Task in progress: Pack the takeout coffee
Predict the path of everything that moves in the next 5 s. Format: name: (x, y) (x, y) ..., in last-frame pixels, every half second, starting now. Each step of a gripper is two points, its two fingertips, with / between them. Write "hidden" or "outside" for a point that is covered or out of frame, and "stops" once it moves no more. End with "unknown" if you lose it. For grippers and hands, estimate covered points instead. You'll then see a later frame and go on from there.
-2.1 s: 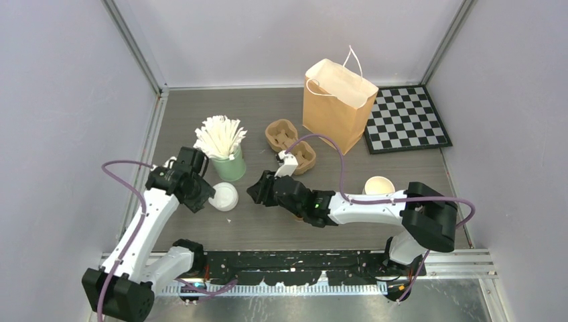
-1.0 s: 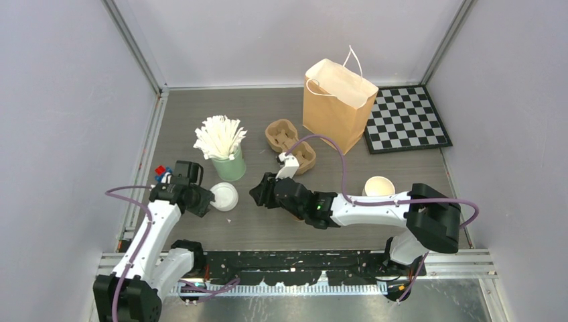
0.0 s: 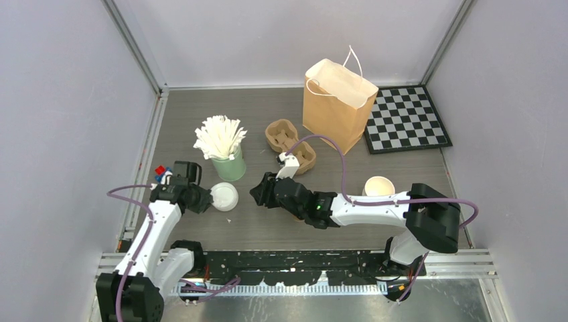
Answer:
white plastic cup lid: (224, 196) (219, 193) (219, 197) (221, 203) (228, 210) (233, 216) (250, 212) (296, 179) (304, 183) (301, 193) (300, 197)
robot's left gripper: (209, 203)/(210, 201) (208, 203)/(208, 202) (200, 199)/(200, 198) (208, 210)/(208, 209) (214, 213)/(214, 213) (220, 216)/(220, 215) (216, 192)/(229, 186) (240, 176)/(252, 177) (278, 179)/(288, 186) (284, 177)/(294, 185) (272, 193)/(283, 195)
robot's right gripper: (251, 191)/(261, 190) (253, 192)/(262, 191) (244, 202)/(256, 193) (238, 238)/(238, 217) (235, 230)/(233, 213) (236, 222)/(235, 217) (248, 217)/(249, 214) (300, 172)/(303, 170) (300, 192)/(302, 191) (299, 199)/(301, 198) (294, 203)/(297, 203)

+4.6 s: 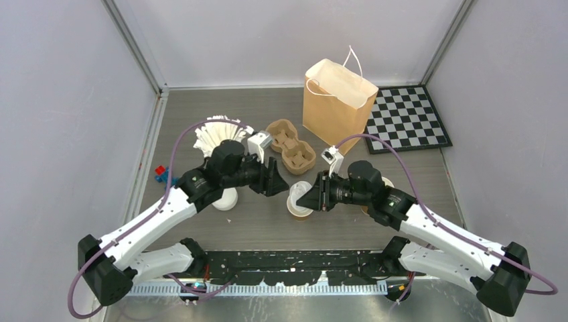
white plastic cup lid: (301, 195) (300, 197) (299, 193) (300, 194) (303, 197) (306, 200) (302, 193) (294, 194) (295, 197) (296, 200) (293, 205)
robot's left gripper: (278, 180)/(288, 186) (274, 195)/(285, 196) (279, 197)/(288, 196) (280, 198)/(289, 196) (280, 200)/(289, 198) (283, 202)/(291, 200) (280, 199)/(290, 197) (270, 197)/(284, 195) (274, 202)/(286, 200) (275, 201)/(287, 199) (281, 200)/(292, 198)
robot's right gripper: (297, 202)/(300, 201) (294, 202)/(296, 202) (292, 197)/(295, 197) (294, 198)/(298, 198) (303, 202)/(309, 202) (308, 203)/(312, 203) (302, 197)/(304, 197) (292, 196)/(295, 197) (293, 198)/(296, 199) (294, 202)/(298, 203) (299, 206)/(303, 207)

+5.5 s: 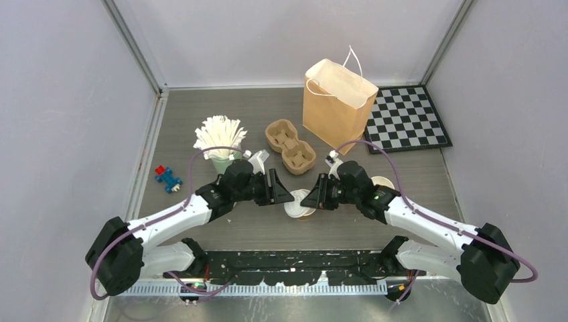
white plastic cup lid: (297, 204) (300, 202) (305, 195) (309, 194) (310, 196) (314, 196) (314, 196) (314, 196) (316, 195) stops
brown paper coffee cup: (303, 205) (305, 204) (309, 202) (312, 200) (312, 199) (314, 198) (314, 198) stops
robot's left gripper: (284, 199)/(293, 197) (275, 199)/(286, 198) (279, 200)/(290, 198) (284, 199)/(295, 197) (290, 197)/(300, 194) (292, 196)/(302, 194) (295, 197)/(305, 194) (302, 197)/(310, 195) (303, 197)/(310, 195) (305, 194)/(311, 192) (305, 192)/(312, 190)
robot's right gripper: (302, 204)/(305, 204) (302, 201)/(304, 202) (306, 196)/(308, 196) (311, 195)/(314, 196) (314, 196)/(318, 198) (319, 198)/(324, 199) (320, 198)/(324, 200) (320, 198)/(325, 200) (321, 197)/(327, 198) (322, 194)/(329, 196) (325, 194)/(331, 196)

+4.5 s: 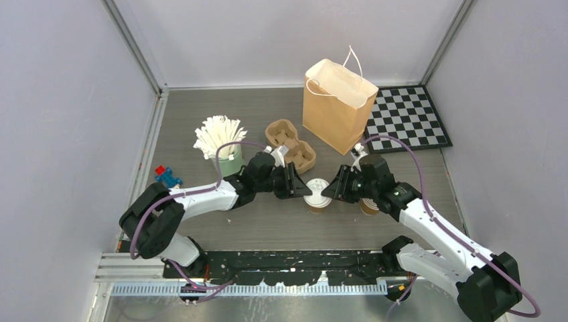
robot's left gripper: (304, 194)/(311, 192) (305, 192)/(312, 190) (305, 193)/(313, 191) (308, 192)/(315, 190) (309, 191)/(316, 190) (308, 189)/(315, 188) (301, 186)/(312, 184) (303, 188)/(314, 189) (307, 183)/(319, 186) (314, 185)/(319, 187) (314, 186)/(319, 186)
robot's right gripper: (323, 193)/(329, 195) (325, 194)/(332, 196) (328, 194)/(335, 196) (332, 191)/(339, 193) (331, 191)/(341, 193) (330, 189)/(337, 190) (329, 188)/(336, 189) (331, 188)/(339, 189) stops

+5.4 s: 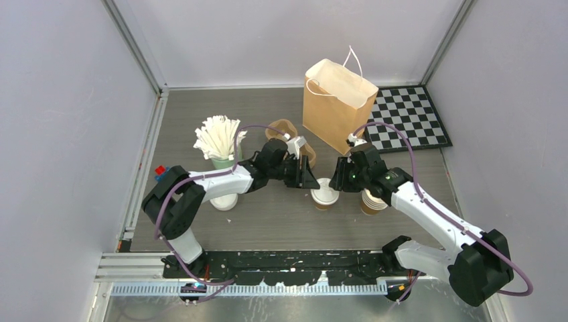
robot's left gripper: (312, 186)/(319, 186) (310, 185)/(316, 185) (310, 191)/(316, 190) (299, 186)/(311, 186) (301, 183)/(312, 184) (302, 185)/(308, 186) (306, 188)/(311, 187) (309, 192)/(314, 191) (299, 194)/(309, 193) stops
robot's right gripper: (331, 185)/(339, 185) (329, 184)/(337, 184) (327, 184)/(335, 185) (325, 185)/(333, 185) (324, 185)/(332, 186) (321, 184)/(329, 185) (322, 184)/(330, 185) (323, 184)/(332, 184) (317, 185)/(325, 184) (316, 186)/(324, 186) (322, 190)/(333, 190)

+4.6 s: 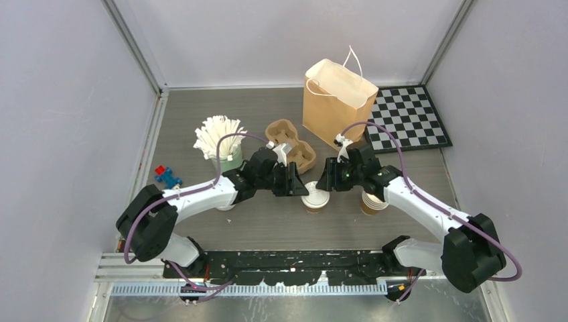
robot's left gripper: (300, 193)/(308, 192) (300, 194)/(308, 194) (304, 196)/(310, 195) (307, 198)/(314, 197) (307, 196)/(316, 195) (310, 201)/(316, 200) (310, 202)/(315, 201) (309, 190)/(317, 190) (258, 185)/(280, 192) (232, 197)/(254, 207) (230, 196)/(253, 206)
robot's right gripper: (317, 187)/(326, 186) (324, 188)/(335, 188) (325, 182)/(327, 182) (322, 193)/(323, 193) (323, 194)/(325, 194) (323, 194)/(325, 195) (323, 195)/(325, 195) (325, 180)/(333, 181) (318, 198)/(340, 192) (315, 198)/(337, 191) (316, 200)/(334, 194)

